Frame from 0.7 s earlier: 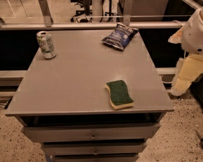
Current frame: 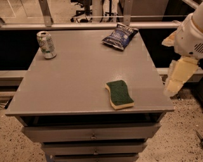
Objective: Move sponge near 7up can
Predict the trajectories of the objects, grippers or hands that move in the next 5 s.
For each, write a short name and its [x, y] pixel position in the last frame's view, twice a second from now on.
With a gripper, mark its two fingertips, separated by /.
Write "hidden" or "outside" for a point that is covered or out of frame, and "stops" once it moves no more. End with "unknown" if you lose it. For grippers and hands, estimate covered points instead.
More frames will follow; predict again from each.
green and yellow sponge: [120, 94] [120, 94] [120, 94] [120, 94] [120, 94] [122, 90] [125, 80] [126, 75] [117, 68] [100, 55] [80, 45]
robot gripper: [168, 94]/[163, 43] [140, 101]/[141, 55] [122, 107]/[127, 65] [113, 111]/[121, 73] [112, 113]/[121, 81] [115, 104]/[121, 81] [119, 94]/[124, 72] [120, 89]/[125, 67] [111, 81]/[116, 60] [93, 67]/[99, 48] [74, 56]/[80, 38]

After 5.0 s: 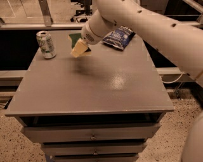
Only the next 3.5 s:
green and yellow sponge: [80, 45] [70, 47] [64, 48] [60, 49] [58, 51] [58, 54] stops
7up can: [46, 45] [46, 45] [46, 45] [44, 45] [41, 45] stops
robot gripper: [74, 56]/[80, 38] [63, 57]/[70, 41] [57, 58]/[64, 42] [53, 58]/[61, 43] [50, 60]/[58, 45] [50, 61]/[59, 42] [57, 61]/[66, 45] [69, 61]/[76, 50]

